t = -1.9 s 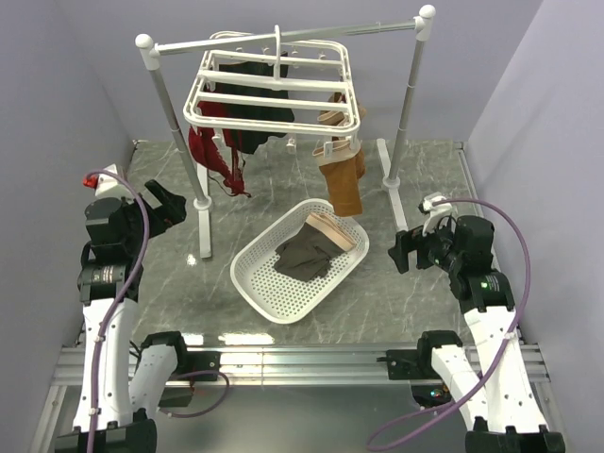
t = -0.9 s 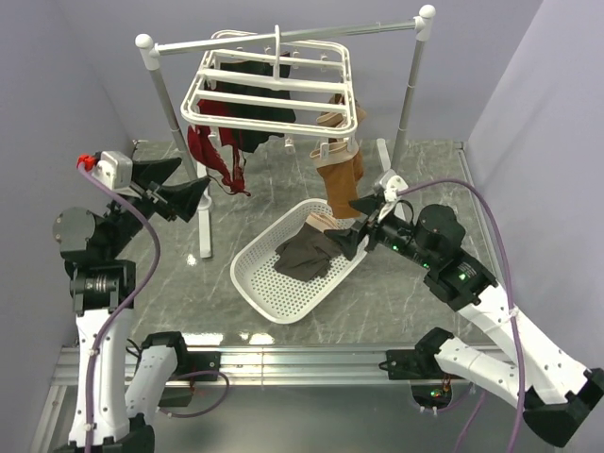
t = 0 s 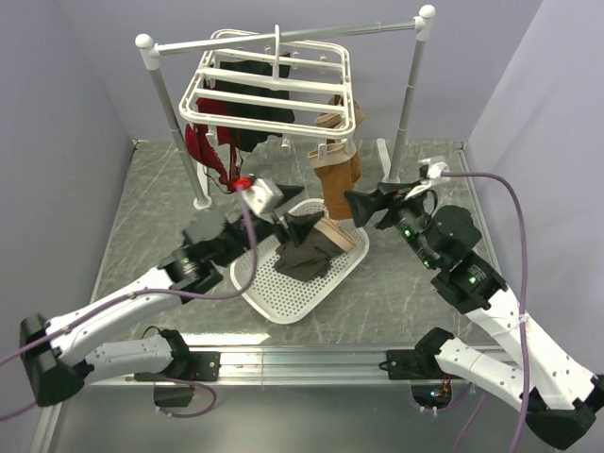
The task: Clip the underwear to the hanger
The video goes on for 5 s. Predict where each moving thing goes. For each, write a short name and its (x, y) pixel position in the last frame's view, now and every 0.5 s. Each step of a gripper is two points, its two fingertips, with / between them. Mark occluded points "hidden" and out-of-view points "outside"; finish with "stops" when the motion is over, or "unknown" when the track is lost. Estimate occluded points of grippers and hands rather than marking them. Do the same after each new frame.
robot's left gripper: (303, 188)/(324, 210) (319, 165)/(348, 184) (321, 147)/(343, 159) (328, 149)/(338, 156) (331, 152)/(337, 156) (332, 154)/(337, 158) (333, 157)/(338, 162) (332, 159)/(337, 163) (324, 158)/(343, 175) (314, 154)/(336, 172) (324, 154)/(337, 165)
robot's right gripper: (347, 189)/(378, 183) (361, 185)/(390, 182) (353, 168)/(382, 160) (340, 166)/(364, 155) (332, 155)/(348, 149) (329, 144)/(341, 141) (322, 148)/(336, 143) (322, 150)/(334, 145) (326, 146)/(333, 144) (325, 144)/(330, 143) (323, 146)/(328, 144)

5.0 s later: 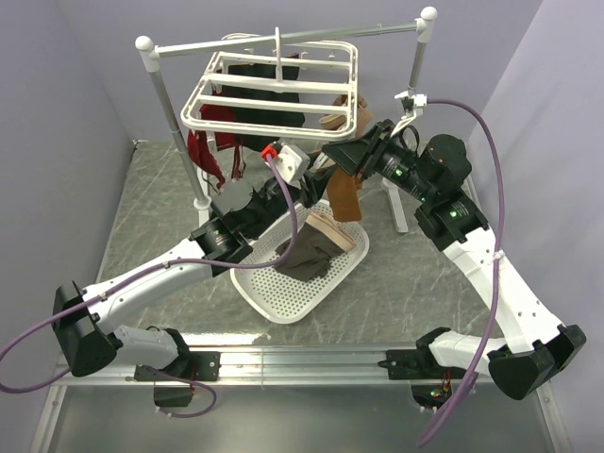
dark grey underwear with beige waistband: (313, 247) (313, 247) (313, 247) (313, 247) (313, 247) (313, 247) (313, 247) (313, 247) (308, 244) (293, 254) (289, 275)
robot's left gripper: (324, 154)/(337, 165) (330, 153)/(335, 157) (331, 153)/(336, 157) (327, 151)/(339, 161) (286, 188)/(303, 209) (301, 244)/(308, 257) (306, 242)/(316, 251) (308, 236)/(317, 243) (311, 241)/(311, 241) (297, 248)/(297, 248) (296, 259)/(296, 259)

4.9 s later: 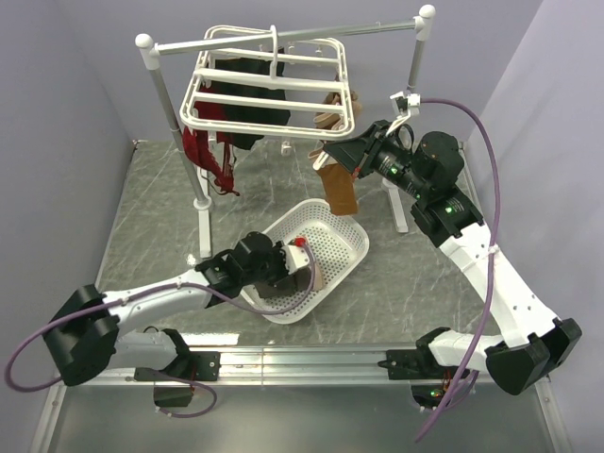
dark grey underwear with beige waistband: (288, 276) (294, 268) (293, 269) (293, 268) (293, 269) (292, 270) (292, 270) (292, 270) (292, 270) (291, 270) (294, 257)
robot's left gripper: (294, 263)/(294, 263) (299, 263)/(304, 281) (300, 233)/(310, 248) (310, 235)/(318, 246) (317, 244)/(318, 245) (313, 230)/(316, 234) (310, 240)/(318, 255) (306, 251)/(314, 264) (316, 235)/(323, 250) (316, 243)/(323, 259) (324, 251)/(324, 251)

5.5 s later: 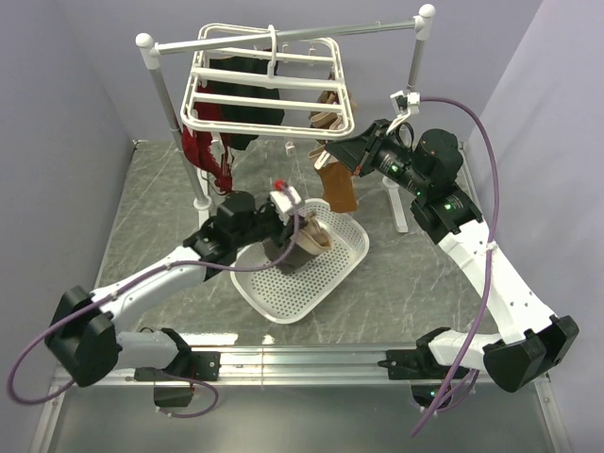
dark grey underwear with beige waistband: (298, 243) (300, 221) (300, 204) (303, 199) (304, 199) (305, 200) (308, 197) (308, 196) (305, 192) stops
robot's left gripper: (306, 222)/(306, 222) (297, 194)/(297, 194) (292, 173)/(292, 173) (296, 166)/(296, 166) (297, 167)/(297, 167) (299, 169)/(299, 169) (298, 163)/(298, 163) (298, 159)/(298, 159) (298, 156)/(298, 156) stops

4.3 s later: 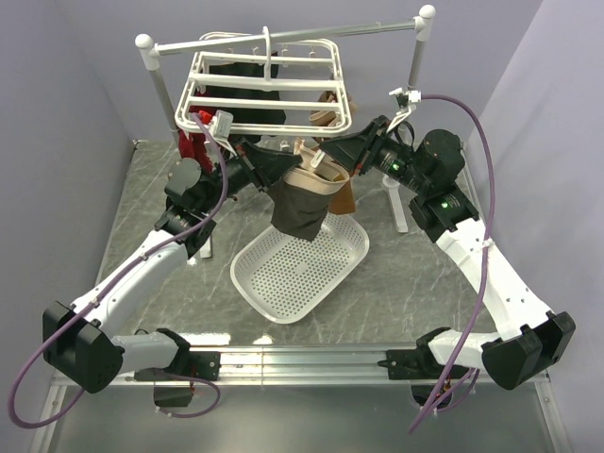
robot's left gripper: (299, 156)/(299, 156) (300, 152)/(300, 152) (299, 153)/(301, 154) (279, 172)/(286, 178) (274, 162)/(284, 169) (278, 150)/(287, 156) (286, 144)/(289, 146) (285, 148)/(288, 150) (281, 151)/(284, 152) stops
robot's right gripper: (320, 143)/(323, 142) (317, 148)/(325, 144) (318, 150)/(324, 148) (319, 151)/(325, 149) (320, 152)/(326, 150) (321, 154)/(326, 152) (315, 165)/(320, 161) (303, 167)/(308, 163) (287, 163)/(294, 157) (279, 168)/(288, 159) (281, 168)/(293, 158)

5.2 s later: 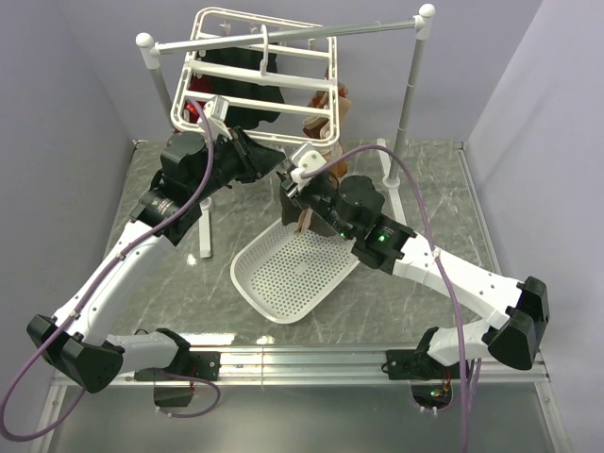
robot's left gripper: (280, 155)/(283, 154) (280, 155)/(283, 154) (273, 152)/(285, 150) (257, 148)/(272, 152) (270, 149)/(278, 151) (277, 145)/(277, 145) (276, 144)/(276, 144) (271, 145)/(279, 146) (260, 154)/(273, 154) (268, 151)/(278, 151) (270, 148)/(276, 148)
robot's right gripper: (277, 172)/(288, 161) (276, 167)/(286, 158) (277, 165)/(282, 161) (280, 157)/(284, 153) (275, 166)/(279, 163) (274, 169)/(278, 165) (269, 163)/(279, 154) (273, 162)/(277, 159) stops

